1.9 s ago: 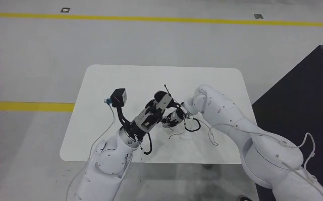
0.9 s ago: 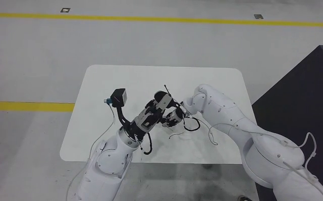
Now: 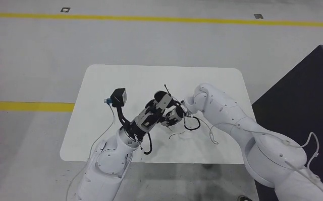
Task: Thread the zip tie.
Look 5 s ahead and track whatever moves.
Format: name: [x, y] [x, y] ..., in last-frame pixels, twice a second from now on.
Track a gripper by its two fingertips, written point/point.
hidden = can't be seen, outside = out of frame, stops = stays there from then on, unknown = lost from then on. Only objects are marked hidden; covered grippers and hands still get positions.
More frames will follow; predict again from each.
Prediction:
black zip tie: [172, 98] [172, 98] [172, 98] [172, 98] [172, 98] [172, 98] [172, 98] [172, 98] [172, 98] [173, 100] [176, 104]
black zip tie: [165, 125] [160, 123] [161, 122] [159, 126] [159, 126] [162, 127] [165, 128] [170, 133] [195, 135] [209, 138] [204, 140]
robot's left gripper: [170, 94]/[170, 94] [170, 94]/[170, 94] [170, 94]/[170, 94] [170, 94]/[170, 94] [170, 94]/[170, 94] [170, 94]/[170, 94] [170, 94]/[170, 94] [170, 94]/[170, 94] [170, 94]/[170, 94] [175, 97]/[175, 97] [186, 102]/[186, 102]
robot's right gripper: [161, 126]/[161, 125] [156, 122]/[156, 122] [158, 121]/[158, 121] [155, 125]/[155, 125] [155, 125]/[155, 124] [157, 126]/[157, 125] [163, 126]/[163, 126] [159, 135]/[159, 135] [200, 129]/[200, 129] [202, 134]/[201, 134] [191, 142]/[191, 142]

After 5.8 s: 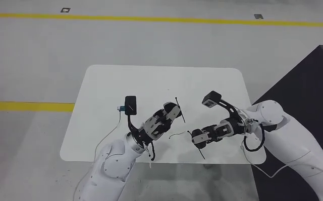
black zip tie: [181, 110] [182, 114] [184, 117] [184, 119] [185, 119] [185, 119] [184, 119] [185, 119] [183, 118] [184, 121] [185, 120]
robot's left gripper: [179, 106]/[180, 106] [178, 110]/[178, 110] [182, 113]/[182, 113] [183, 114]/[183, 114] [184, 114]/[184, 115] [182, 112]/[182, 112] [183, 113]/[183, 114] [185, 115]/[185, 115] [182, 112]/[182, 112] [182, 115]/[182, 115] [185, 119]/[185, 119]

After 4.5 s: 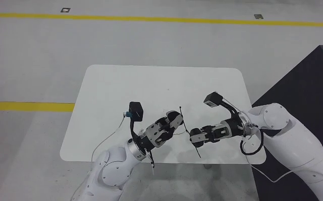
black zip tie: [184, 121] [185, 120] [187, 119] [189, 118] [190, 115] [190, 115] [195, 108] [197, 106] [195, 108] stops
black zip tie: [194, 144] [196, 143] [198, 142] [200, 142] [201, 140] [201, 140] [205, 134] stops
robot's left gripper: [182, 115]/[182, 115] [185, 119]/[185, 119] [179, 111]/[187, 122] [162, 99]/[176, 120] [161, 98]/[175, 119] [161, 98]/[175, 119] [170, 107]/[188, 129] [178, 106]/[198, 126] [183, 110]/[199, 126] [185, 110]/[200, 124] [187, 111]/[202, 126]
robot's right gripper: [189, 141]/[189, 141] [191, 139]/[191, 139] [191, 139]/[191, 139] [195, 139]/[195, 139] [197, 138]/[196, 137] [197, 138]/[196, 137] [202, 128]/[202, 128] [201, 131]/[201, 131] stops

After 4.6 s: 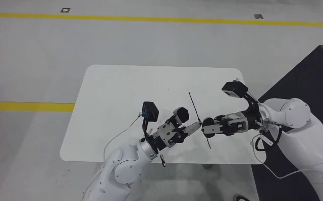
black zip tie: [195, 108] [196, 110] [197, 111] [196, 110] [196, 109] [196, 110] [196, 111] [197, 111] [198, 112] [199, 113] [200, 116]
robot's left gripper: [185, 110]/[200, 125] [187, 111]/[201, 126] [191, 112]/[202, 123] [193, 114]/[202, 123] [196, 115]/[204, 124] [196, 116]/[201, 121] [198, 118]/[203, 124] [200, 119]/[204, 123] [202, 121]/[202, 121] stops

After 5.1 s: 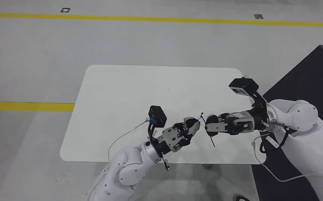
black zip tie: [200, 117] [199, 120] [196, 115] [192, 110] [189, 109] [187, 112] [185, 114] [194, 125] [195, 125] [199, 128] [200, 129]
black zip tie: [208, 131] [213, 131] [205, 122] [197, 113] [193, 112] [193, 115] [192, 118] [201, 134] [194, 134] [195, 136] [196, 139]
robot's left gripper: [200, 122]/[200, 122] [198, 121]/[199, 121] [198, 120]/[198, 121] [195, 117]/[195, 118] [195, 117]/[195, 117] [197, 120]/[197, 120] [179, 114]/[179, 114] [190, 125]/[190, 125] [190, 124]/[190, 124] [194, 126]/[194, 127] [195, 127]/[195, 128]
robot's right gripper: [204, 129]/[204, 129] [209, 128]/[209, 127] [208, 128]/[208, 128] [215, 134]/[202, 126] [231, 142]/[203, 130] [230, 138]/[202, 127] [232, 142]/[209, 125] [205, 152]/[201, 128] [202, 147]/[200, 138] [200, 137]/[198, 129] [194, 149]/[192, 141]

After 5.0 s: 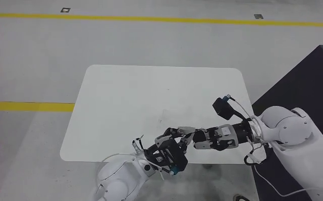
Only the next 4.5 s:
black zip tie: [200, 129] [200, 129] [198, 126] [194, 124] [197, 126] [200, 128] [198, 127] [196, 126] [195, 126] [192, 124]
black zip tie: [196, 139] [195, 141] [196, 141] [192, 133] [195, 136] [198, 137] [200, 137] [200, 136] [200, 135] [198, 134]
robot's left gripper: [195, 127]/[195, 128] [195, 127]/[195, 127] [194, 126]/[194, 126] [188, 123]/[189, 123] [194, 128]/[194, 128] [197, 128]/[197, 128] [193, 124]/[193, 125] [192, 126]/[193, 126] [192, 125]/[192, 125] [189, 123]/[189, 123]
robot's right gripper: [194, 149]/[192, 141] [193, 150]/[193, 146] [194, 148]/[194, 148] [197, 151]/[197, 151] [201, 144]/[197, 133] [192, 146]/[190, 136] [190, 142]/[190, 142] [191, 142]/[191, 142] [192, 146]/[191, 139] [192, 146]/[191, 141]

